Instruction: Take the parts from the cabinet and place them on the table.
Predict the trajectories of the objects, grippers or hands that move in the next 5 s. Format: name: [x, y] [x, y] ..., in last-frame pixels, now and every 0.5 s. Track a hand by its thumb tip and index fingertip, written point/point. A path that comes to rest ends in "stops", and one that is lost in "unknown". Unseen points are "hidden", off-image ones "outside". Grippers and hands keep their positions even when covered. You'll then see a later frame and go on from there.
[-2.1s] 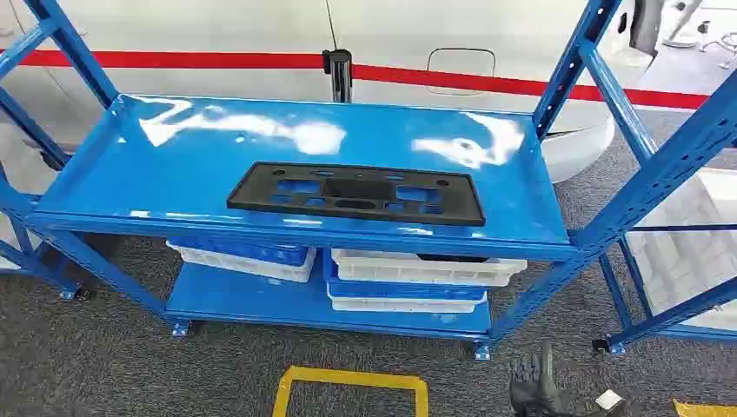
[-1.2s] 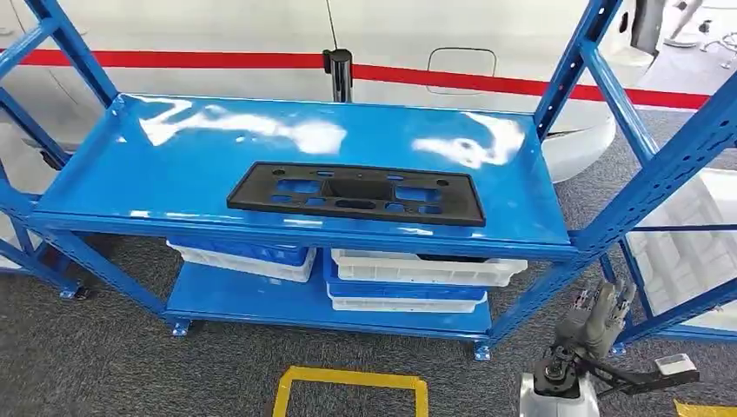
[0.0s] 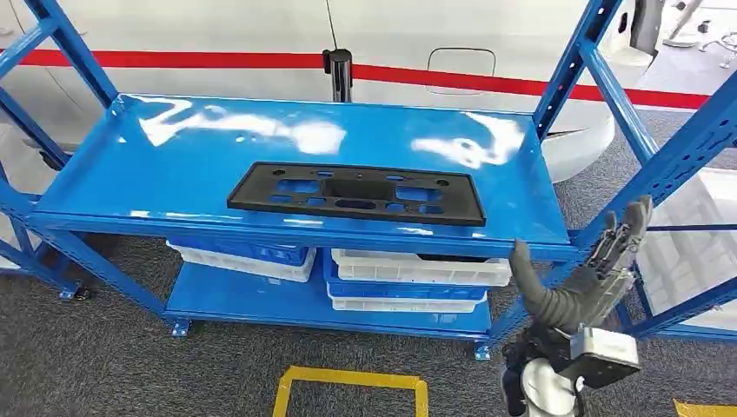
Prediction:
right robot hand: [519, 242]/[633, 203] [445, 261]/[520, 207] [371, 279]/[407, 211] [323, 285]/[331, 209] [315, 271]/[311, 200] [321, 248]/[313, 180] [329, 233]/[318, 166] [335, 232]/[322, 167] [343, 229]/[328, 167] [351, 221]/[344, 189] [354, 215]/[344, 195]

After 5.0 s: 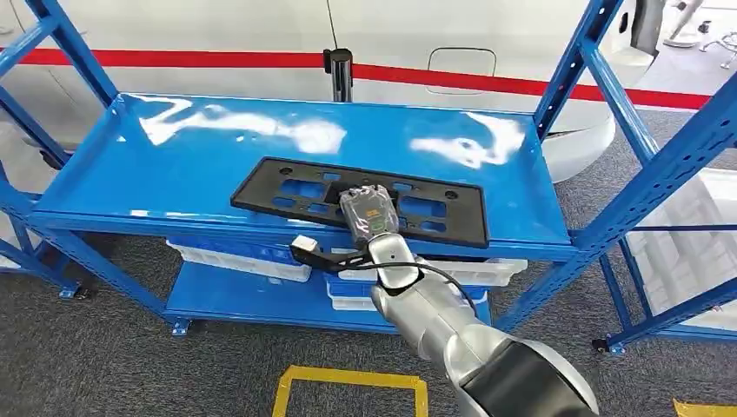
black license plate holder: [360, 202] [356, 185] [352, 114] [398, 94] [411, 114] [405, 132] stops
right robot hand: [354, 215]/[344, 195] [351, 202]/[341, 179] [351, 132]/[366, 109] [387, 110]/[420, 92] [403, 140]/[437, 121] [395, 176]/[427, 151] [394, 180]/[427, 155] stops

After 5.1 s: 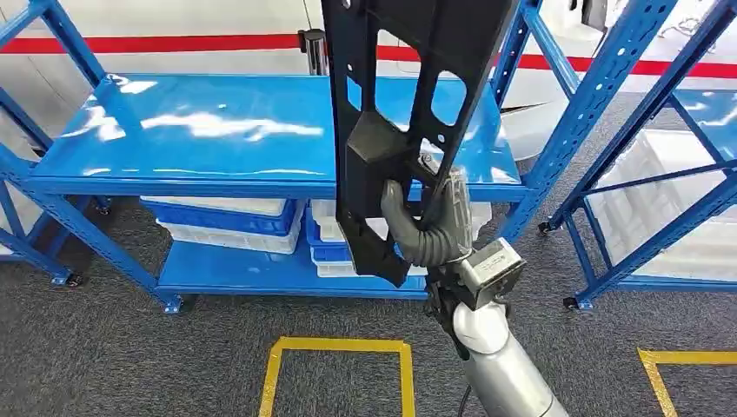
black license plate holder: [404, 137] [405, 139] [405, 139] [404, 139] [400, 139] [400, 136] [393, 134] [372, 141] [345, 168] [418, 169] [435, 144]
right robot hand: [390, 182]/[424, 157] [393, 185]/[425, 161] [394, 187]/[425, 162] [396, 193]/[426, 167] [391, 199]/[420, 174] [389, 202]/[415, 176] [384, 206]/[411, 180] [371, 219]/[397, 192] [352, 253]/[376, 218] [405, 247]/[439, 222] [413, 218]/[449, 198]

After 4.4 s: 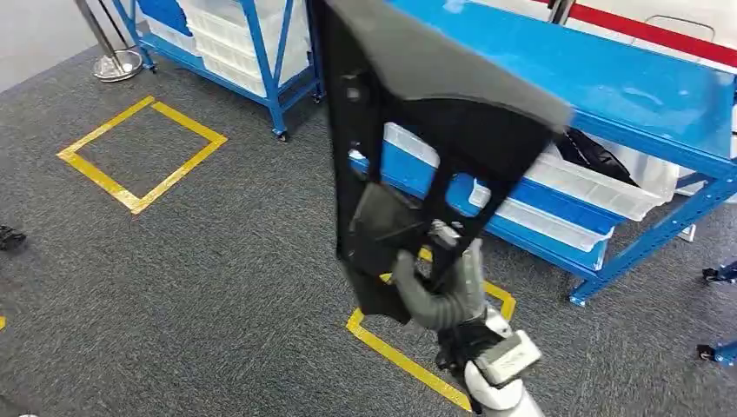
black license plate holder: [415, 174] [432, 149] [440, 132] [433, 131] [427, 141] [428, 155] [424, 168] [410, 170] [417, 157] [426, 145] [421, 145]
right robot hand: [403, 252]/[436, 227] [411, 223]/[447, 203] [414, 203]/[452, 184] [409, 198]/[445, 177] [404, 208]/[440, 186] [407, 225]/[443, 204] [407, 241]/[442, 221] [393, 247]/[427, 226] [397, 235]/[431, 213] [407, 222]/[442, 200] [401, 224]/[437, 200]
human hand on the right: outside outside outside outside [30, 198]/[39, 200] [87, 169]/[97, 171] [141, 142]/[152, 145] [188, 127]/[197, 131] [240, 111]/[248, 114] [285, 109]/[292, 111] [327, 105]/[334, 107]

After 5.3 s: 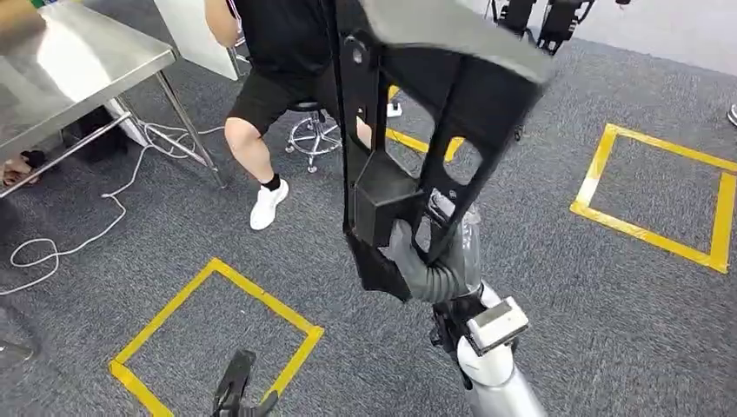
black license plate holder: [418, 142] [417, 141] [424, 136] [430, 134] [458, 150] [454, 154] [447, 159] [441, 163] [436, 165] [429, 167] [426, 171]
right robot hand: [400, 221]/[434, 197] [394, 219]/[428, 195] [404, 215]/[436, 194] [409, 209]/[442, 189] [439, 221]/[474, 204] [436, 223]/[470, 205] [431, 228]/[465, 208] [428, 232]/[461, 212] [424, 234]/[457, 213] [420, 235]/[452, 214] [419, 242]/[450, 219]
left robot hand: [275, 393]/[250, 354] [281, 357]/[259, 318] [288, 354]/[266, 314] [259, 359]/[231, 328] [207, 415]/[181, 402] outside outside outside outside outside outside
human hand on the right: outside outside outside outside [599, 161]/[604, 171] [652, 197]/[657, 208] [692, 222]/[696, 233] [712, 239]/[714, 252] [722, 247]/[726, 262] [721, 250]/[729, 267] outside
human hand on the left: outside outside outside outside outside [594, 0]/[607, 0] [611, 0]/[624, 1] [646, 0]/[661, 9] [665, 0]/[680, 10] [674, 3]/[688, 14] [707, 17]/[725, 24]

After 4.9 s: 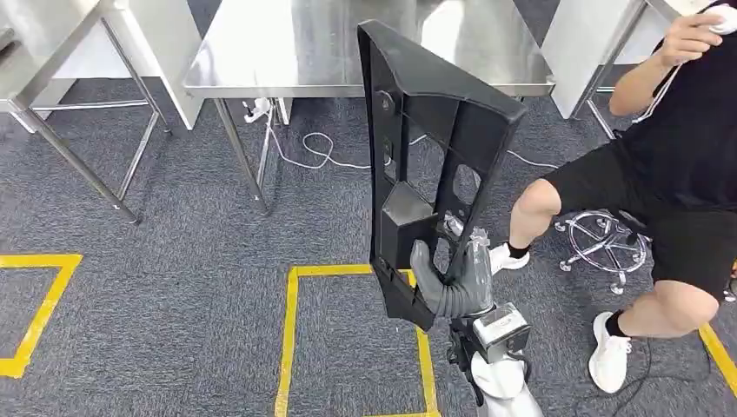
black license plate holder: [425, 170] [429, 171] [434, 168] [435, 162] [427, 161] [415, 159] [409, 163] [385, 161] [366, 159] [340, 164] [282, 176]
right robot hand: [419, 242]/[449, 219] [420, 242]/[451, 220] [424, 238]/[456, 217] [424, 233]/[457, 212] [420, 231]/[450, 210] [407, 231]/[437, 208] [404, 234]/[432, 210] [394, 230]/[421, 206] [386, 225]/[410, 201] [362, 218]/[377, 194] [309, 205]/[302, 180]
human hand on the left: [706, 15]/[723, 22] [713, 26]/[732, 33] [727, 55]/[735, 65] [735, 75]/[735, 86] outside outside outside outside outside outside outside

